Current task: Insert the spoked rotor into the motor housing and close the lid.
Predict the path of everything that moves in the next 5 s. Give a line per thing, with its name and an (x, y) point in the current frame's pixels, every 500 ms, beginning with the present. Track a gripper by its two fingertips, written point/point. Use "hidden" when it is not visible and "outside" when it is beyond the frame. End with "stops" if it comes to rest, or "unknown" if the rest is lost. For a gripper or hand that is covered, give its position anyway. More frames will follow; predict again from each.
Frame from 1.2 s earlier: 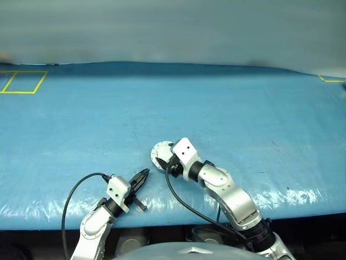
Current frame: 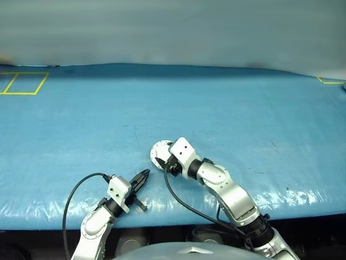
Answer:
round silver motor housing: (164, 155) (165, 155) (166, 155) (167, 155) (167, 156) (170, 157) (173, 158) (172, 158) (171, 157) (169, 156) (170, 145)
left gripper: (149, 169)/(150, 170) (148, 160)/(148, 161) (146, 149)/(146, 151) (151, 146)/(150, 148) (159, 152)/(158, 155) (160, 151)/(159, 154) (163, 150)/(161, 153) (163, 150)/(160, 153) (161, 149)/(159, 153) (159, 145)/(157, 149) (153, 135)/(151, 143)
right gripper: (155, 157)/(168, 144) (156, 157)/(169, 143) (156, 156)/(169, 143) (157, 156)/(170, 143) (158, 156)/(171, 143) (163, 159)/(178, 145) (173, 161)/(185, 153) (174, 157)/(179, 162) (175, 158)/(178, 165) (177, 159)/(179, 165) (178, 146)/(180, 154)

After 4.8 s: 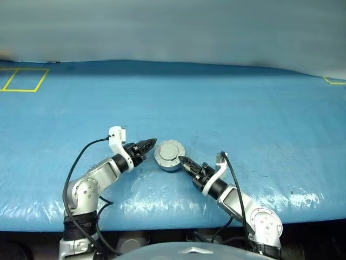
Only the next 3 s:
round silver motor housing: (170, 155) (169, 128) (151, 134) (147, 138) (142, 119) (141, 100) (131, 107)
left gripper: (157, 139)/(155, 144) (148, 128)/(146, 142) (154, 125)/(152, 144) (154, 127)/(151, 141) (148, 110)/(147, 120) (147, 92)/(146, 101) (141, 97)/(138, 107)
right gripper: (178, 157)/(180, 164) (178, 130)/(180, 139) (162, 136)/(165, 145) (163, 135)/(165, 145) (169, 158)/(187, 149) (174, 160)/(195, 148) (172, 165)/(192, 152)

